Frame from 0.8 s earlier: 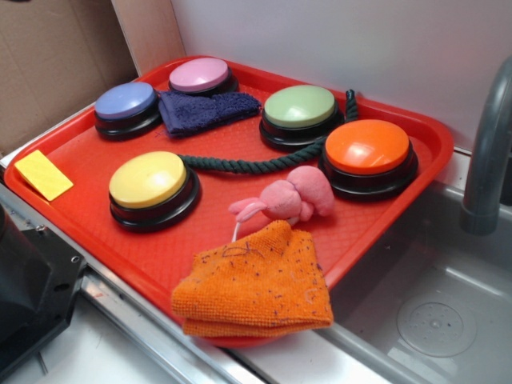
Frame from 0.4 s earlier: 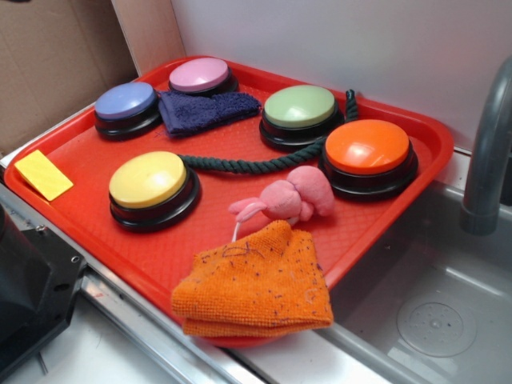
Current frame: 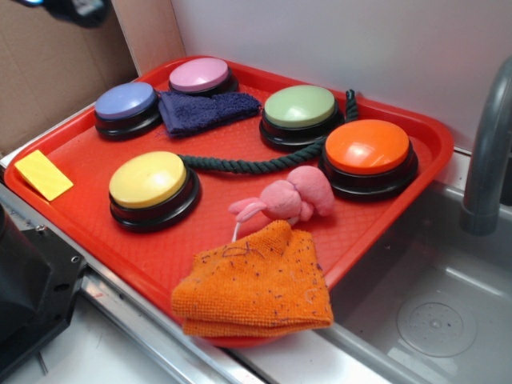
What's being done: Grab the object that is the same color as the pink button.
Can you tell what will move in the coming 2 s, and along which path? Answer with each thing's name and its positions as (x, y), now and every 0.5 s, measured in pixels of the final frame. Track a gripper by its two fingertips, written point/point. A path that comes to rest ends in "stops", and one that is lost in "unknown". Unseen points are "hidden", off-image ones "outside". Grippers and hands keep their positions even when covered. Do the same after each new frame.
robot's right gripper: (46, 14)/(88, 31) (178, 96)/(232, 114) (246, 165)/(295, 188) (278, 209)/(327, 235) (286, 215)/(322, 234)

